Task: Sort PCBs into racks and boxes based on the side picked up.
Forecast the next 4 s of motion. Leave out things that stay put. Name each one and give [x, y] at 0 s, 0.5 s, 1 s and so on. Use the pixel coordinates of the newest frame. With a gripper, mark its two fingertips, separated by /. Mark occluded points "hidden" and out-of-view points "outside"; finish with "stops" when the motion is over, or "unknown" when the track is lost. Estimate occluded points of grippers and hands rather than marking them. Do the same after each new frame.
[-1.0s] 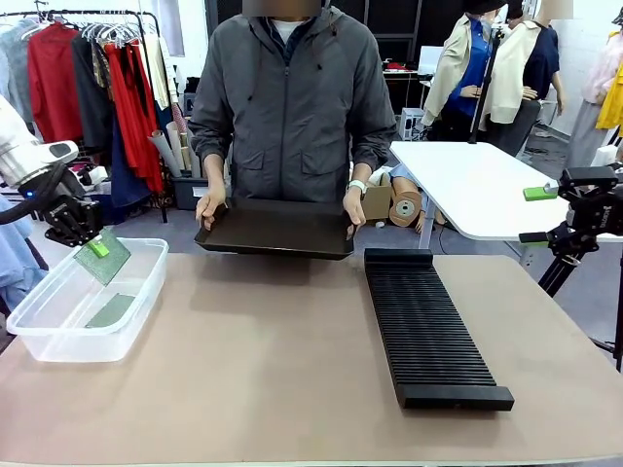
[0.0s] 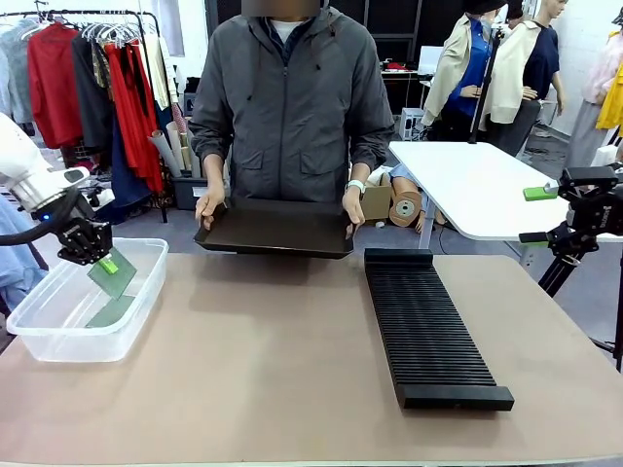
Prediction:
green circuit board: [112, 273] [116, 285] [117, 291] [117, 295] [118, 298] [117, 303] stops
robot's left gripper: [113, 273]/[112, 273] [117, 286]/[116, 286] [118, 291]/[118, 292] [124, 289]/[117, 293] [123, 272]/[104, 283] [124, 259]/[93, 273] [124, 262]/[94, 276] [126, 255]/[98, 272] [117, 201]/[107, 228]

